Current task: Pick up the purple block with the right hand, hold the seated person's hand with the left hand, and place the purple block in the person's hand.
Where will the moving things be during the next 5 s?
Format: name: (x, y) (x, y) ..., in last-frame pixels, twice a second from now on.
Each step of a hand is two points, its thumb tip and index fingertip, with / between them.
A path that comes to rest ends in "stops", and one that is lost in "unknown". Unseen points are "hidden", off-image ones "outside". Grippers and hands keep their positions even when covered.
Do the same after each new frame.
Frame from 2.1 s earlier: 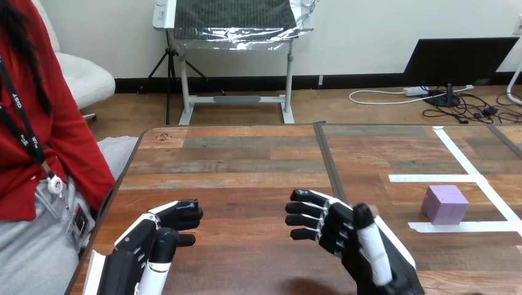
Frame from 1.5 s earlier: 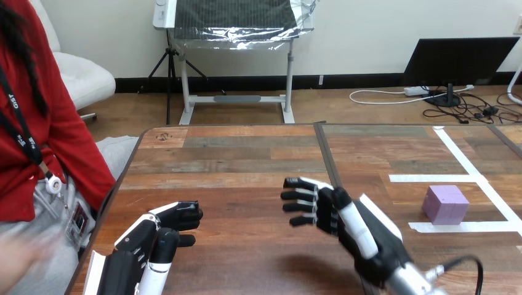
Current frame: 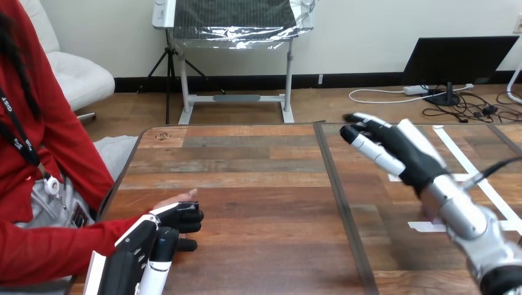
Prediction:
left robot hand: (167, 231)/(199, 207) (168, 231)/(200, 207) (169, 226)/(201, 203) stops
right robot hand: (343, 130)/(344, 117) (352, 126)/(369, 110) (365, 121)/(389, 103) (376, 122)/(403, 102) (383, 131)/(414, 113) (388, 144)/(421, 128) (393, 157)/(428, 143) (396, 179)/(430, 166) (396, 191)/(431, 182) (396, 197)/(430, 183) (397, 205)/(429, 183)

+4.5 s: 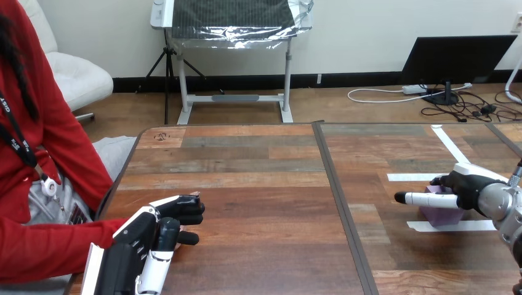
right robot hand: (396, 197)/(430, 183) (397, 205)/(429, 183) (401, 216)/(428, 184) (410, 228)/(426, 185) (422, 238)/(425, 187) (427, 237)/(424, 190) (427, 232)/(424, 193) (426, 226)/(426, 194) (425, 225)/(427, 194) (424, 224)/(429, 195) (422, 222)/(428, 194)

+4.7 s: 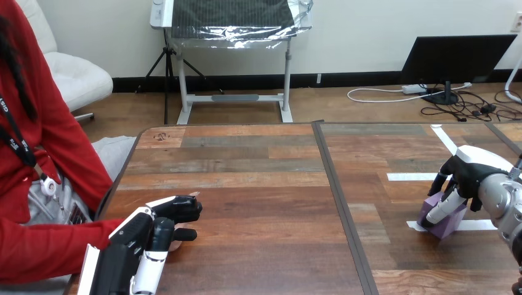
left robot hand: (164, 222)/(197, 200) (165, 222)/(198, 201) (168, 224)/(194, 203) (176, 230)/(178, 195) (183, 238)/(152, 176) (178, 243)/(139, 159) (173, 238)/(148, 151) (163, 244)/(149, 157) (162, 243)/(145, 159) (170, 233)/(141, 152) (176, 225)/(139, 146)
right robot hand: (424, 224)/(429, 195) (421, 221)/(427, 194) (415, 214)/(422, 189) (410, 208)/(417, 183) (405, 204)/(412, 179) (398, 202)/(405, 178) (390, 202)/(396, 179) (386, 201)/(391, 179) (383, 198)/(388, 172) (378, 195)/(383, 162) (375, 190)/(381, 153)

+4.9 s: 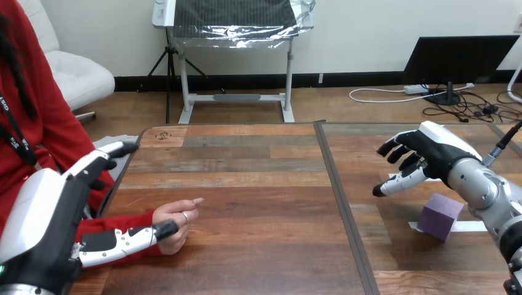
left robot hand: (175, 226)/(138, 146) (178, 220)/(145, 147) (181, 215)/(151, 147) (183, 216)/(156, 151) (185, 218)/(158, 155) (186, 220)/(160, 159) (186, 221)/(161, 161) (187, 220)/(162, 161) (187, 219)/(162, 159) (187, 218)/(163, 156) (182, 215)/(160, 154)
right robot hand: (374, 192)/(379, 153) (376, 186)/(389, 153) (377, 181)/(398, 152) (390, 189)/(411, 158) (400, 195)/(419, 161) (407, 205)/(426, 168) (413, 217)/(432, 180) (417, 227)/(436, 191) (421, 231)/(439, 195) (425, 233)/(440, 195) (434, 238)/(444, 195)

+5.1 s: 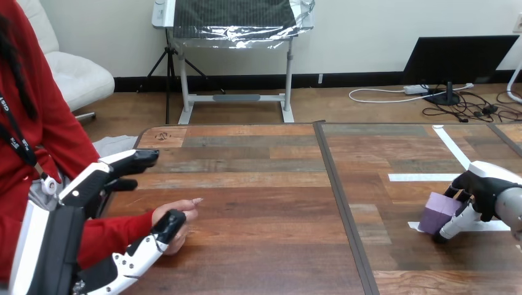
purple block: (440, 215) (440, 214) (440, 214) (435, 213) (430, 211) (426, 210) (422, 208) (418, 206) (418, 205) stops
left robot hand: (181, 214)/(159, 153) (175, 211)/(153, 152) (169, 209)/(148, 153) (169, 209)/(149, 154) (170, 209)/(149, 154) (168, 228)/(149, 164) (166, 251)/(148, 177) (164, 275)/(148, 189) (150, 273)/(140, 193) (137, 271)/(132, 196) (135, 271)/(131, 199)
right robot hand: (436, 239)/(445, 196) (437, 238)/(449, 196) (436, 237)/(448, 196) (431, 236)/(445, 195) (427, 234)/(442, 194) (424, 232)/(438, 192) (421, 230)/(434, 190) (418, 227)/(430, 188) (416, 227)/(429, 187) stops
person's hand: (203, 200)/(197, 213) (202, 200)/(197, 213) (201, 200)/(197, 213) (202, 200)/(197, 213) (202, 200)/(197, 213) (203, 200)/(198, 213) (203, 200)/(198, 213) (204, 200)/(198, 214) (206, 203)/(200, 216) (209, 206)/(201, 218) (214, 212)/(205, 221)

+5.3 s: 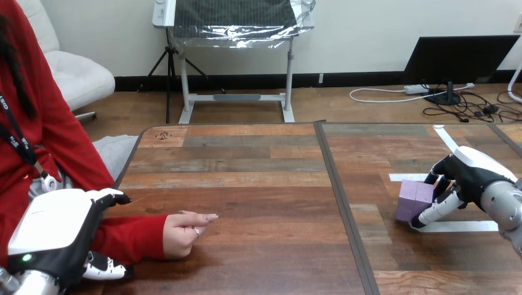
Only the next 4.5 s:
purple block: (414, 202) (412, 199) (407, 195) (405, 192) stops
left robot hand: (134, 271)/(130, 200) (137, 271)/(135, 203) (142, 267)/(140, 201) (146, 264)/(144, 201) (151, 263)/(148, 203) (155, 262)/(153, 205) (159, 260)/(159, 207) (163, 259)/(162, 208) (166, 258)/(161, 209) (168, 257)/(161, 209)
right robot hand: (413, 223)/(426, 183) (410, 221)/(423, 181) (407, 217)/(417, 178) (405, 214)/(413, 175) stops
person's hand: (218, 216)/(206, 223) (220, 217)/(208, 224) (222, 219)/(210, 226) (225, 222)/(213, 229) (228, 225)/(215, 231) (229, 224)/(217, 231) (230, 223)/(218, 231) (230, 221)/(218, 229) (229, 218)/(217, 226) (230, 217)/(217, 225)

